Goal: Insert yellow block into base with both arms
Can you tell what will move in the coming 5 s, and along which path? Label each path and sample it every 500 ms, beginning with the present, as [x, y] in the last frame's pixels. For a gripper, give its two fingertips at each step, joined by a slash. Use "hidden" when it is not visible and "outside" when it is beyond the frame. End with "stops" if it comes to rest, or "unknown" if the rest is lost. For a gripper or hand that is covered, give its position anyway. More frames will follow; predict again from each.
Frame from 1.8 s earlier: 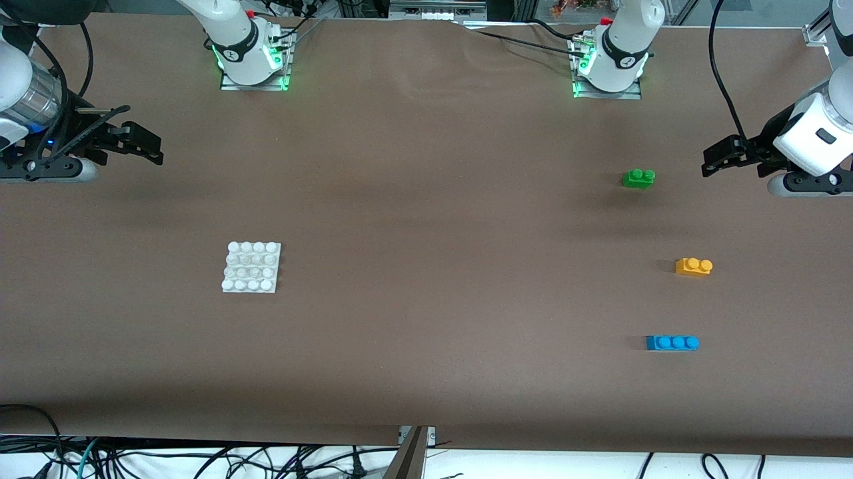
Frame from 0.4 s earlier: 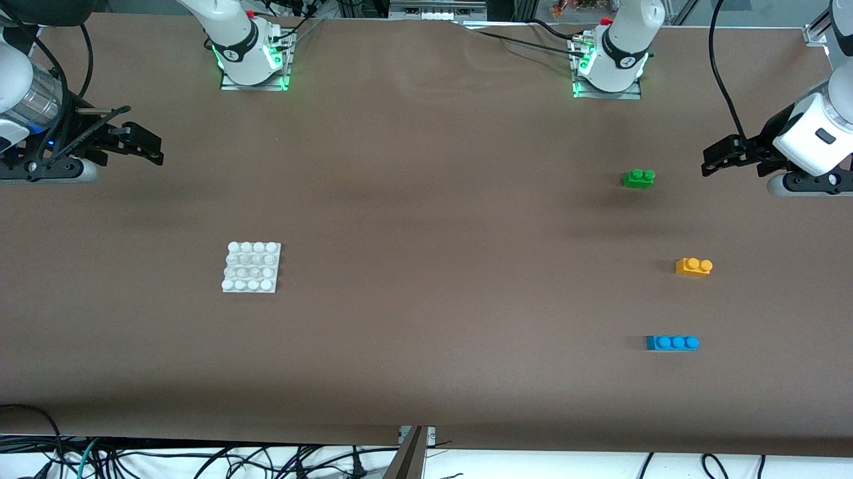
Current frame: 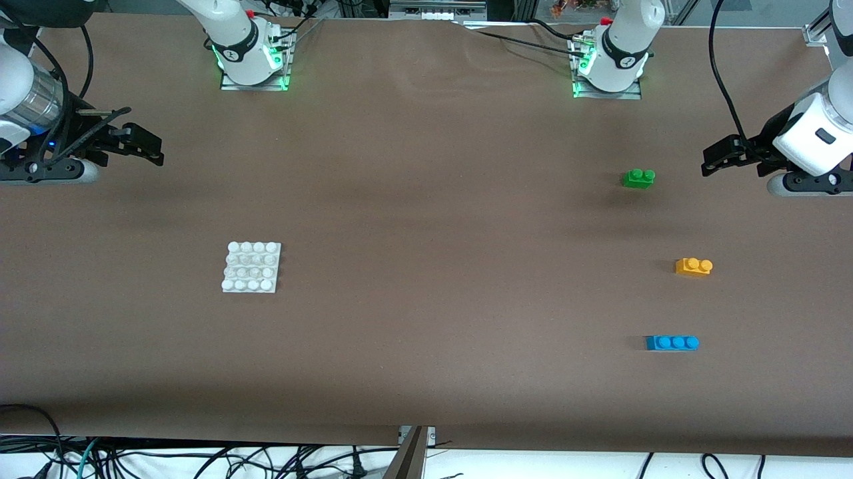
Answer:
robot's right gripper: [108, 162]/[159, 161] [109, 162]/[160, 161] [109, 162]/[160, 161] [109, 162]/[160, 161] [109, 162]/[160, 162] [110, 162]/[160, 162] [134, 190]/[180, 190] [176, 235]/[215, 236] [196, 258]/[231, 259] [209, 266]/[242, 267] [210, 267]/[243, 268]

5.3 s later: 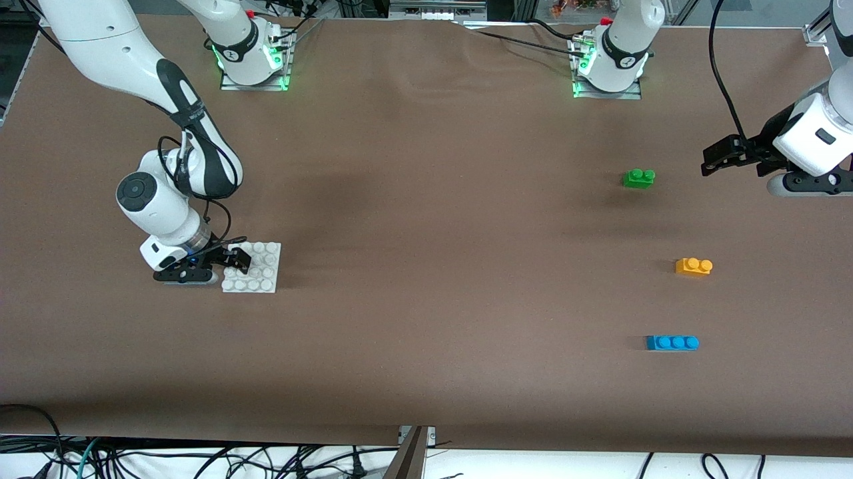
white studded base plate: [252, 267] [252, 267] [249, 269] [250, 269] [254, 268] [270, 266] [305, 264] [349, 263] [390, 258] [429, 246] [467, 235]
robot's right gripper: [211, 270]/[244, 271] [215, 270]/[247, 271] [217, 272]/[246, 272] [220, 272]/[248, 272] [224, 272]/[251, 272] [242, 269]/[268, 271] [272, 266]/[298, 268] [319, 264]/[344, 268] [366, 257]/[391, 261] [406, 244]/[432, 247] [441, 232]/[467, 237]

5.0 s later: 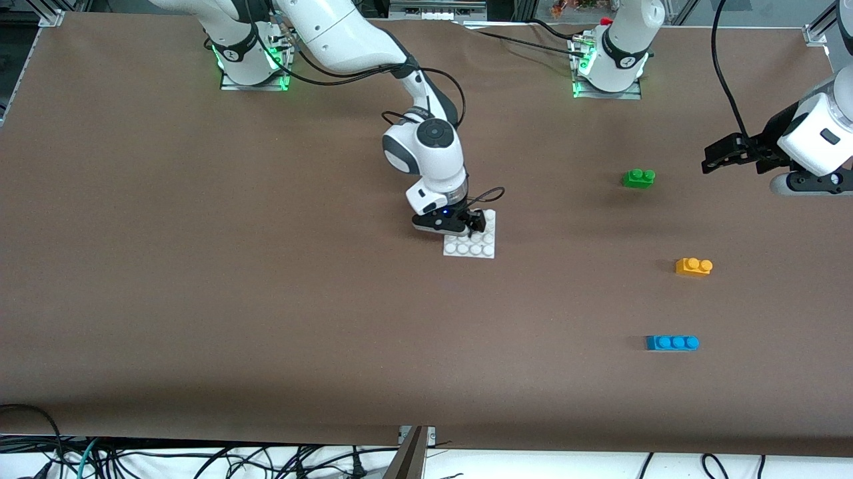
robot's left gripper: [705, 168]/[755, 168] [707, 168]/[756, 167] [707, 168]/[756, 167] [708, 168]/[757, 167] [719, 174]/[767, 171] [724, 213]/[770, 210] [704, 260]/[746, 260] [692, 265]/[728, 270] [680, 263]/[713, 270] [683, 264]/[718, 271] [686, 265]/[710, 271]
robot's right gripper: [443, 231]/[469, 236] [456, 225]/[483, 228] [457, 225]/[484, 228] [455, 231]/[489, 235] [378, 225]/[419, 230] [223, 194]/[270, 195] [122, 141]/[174, 138] [88, 143]/[140, 144] [88, 144]/[140, 145] [96, 167]/[147, 167] [89, 166]/[141, 167]

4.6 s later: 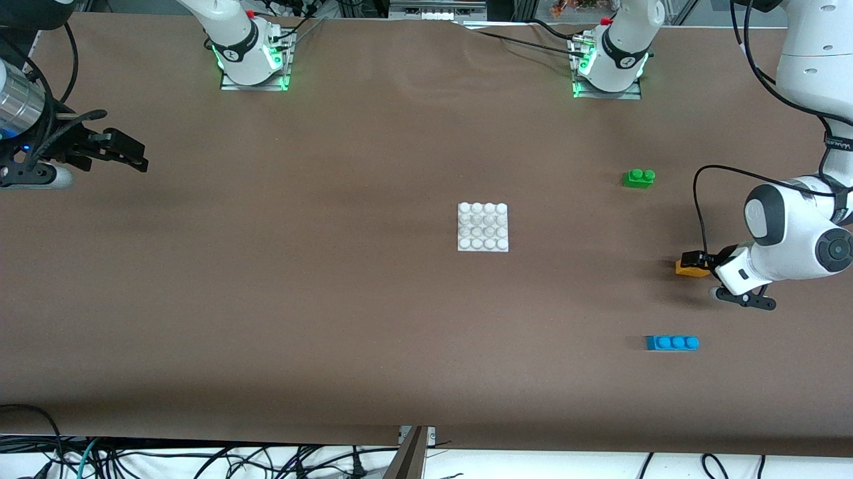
yellow block: [693, 266] [693, 265] [689, 261] [634, 247] hidden hidden hidden hidden hidden hidden hidden
robot's left gripper: [683, 263]/[717, 271] [687, 266]/[710, 271] [685, 261]/[709, 267] [618, 247]/[645, 251] [525, 229]/[550, 228] [478, 229]/[501, 227] [470, 220]/[493, 220] [473, 217]/[496, 217] [473, 217]/[496, 217] [472, 216]/[495, 216] [471, 210]/[506, 211]

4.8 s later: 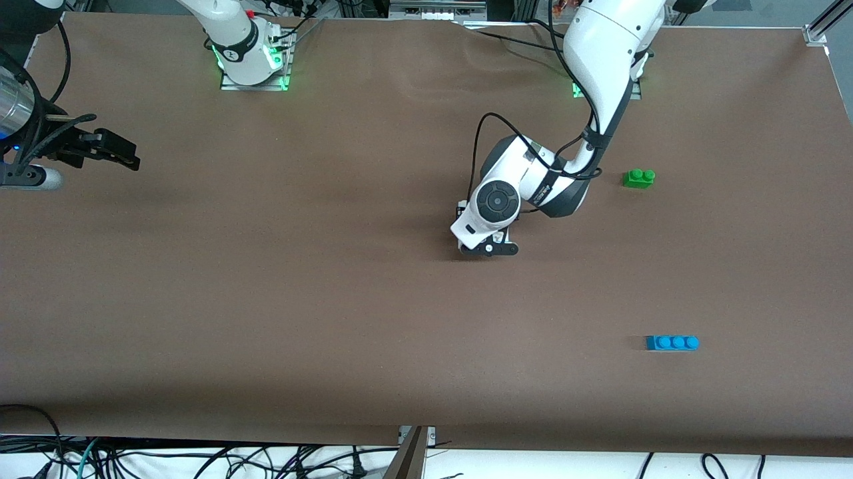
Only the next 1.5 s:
robot's left gripper: [469, 215]/[499, 215] [489, 204]/[526, 202] [572, 197]/[617, 194] [685, 177]/[733, 179]

